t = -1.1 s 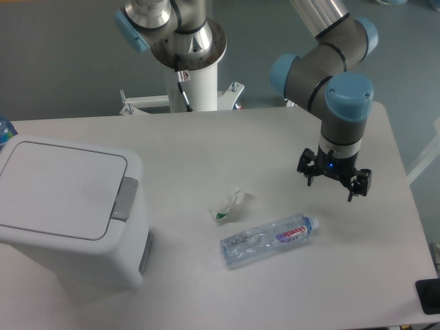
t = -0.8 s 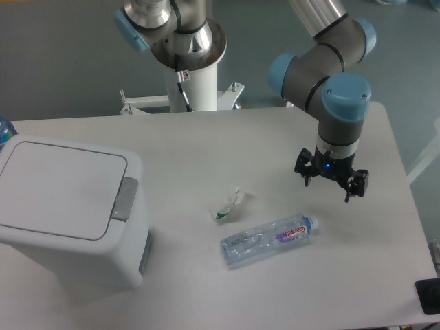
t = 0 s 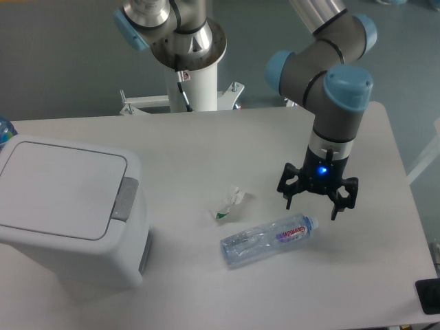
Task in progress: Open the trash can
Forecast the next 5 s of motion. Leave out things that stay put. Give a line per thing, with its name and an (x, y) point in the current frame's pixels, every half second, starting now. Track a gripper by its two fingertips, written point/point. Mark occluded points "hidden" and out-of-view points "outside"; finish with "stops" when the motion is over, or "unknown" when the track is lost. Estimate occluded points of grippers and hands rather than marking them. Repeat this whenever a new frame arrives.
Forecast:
white trash can lid: (59, 190) (59, 190) (59, 190) (59, 190) (59, 190) (59, 189) (57, 187) (38, 179) (16, 170) (8, 167) (8, 167)
gripper: (331, 217)/(290, 206) (295, 233)/(248, 227) (228, 221)/(173, 211) (185, 201)/(131, 186) (178, 210)/(126, 195) (177, 218)/(126, 204) (176, 218)/(126, 205) (177, 220)/(127, 207) (182, 220)/(129, 206) (295, 222)/(247, 220) (354, 205)/(308, 201)

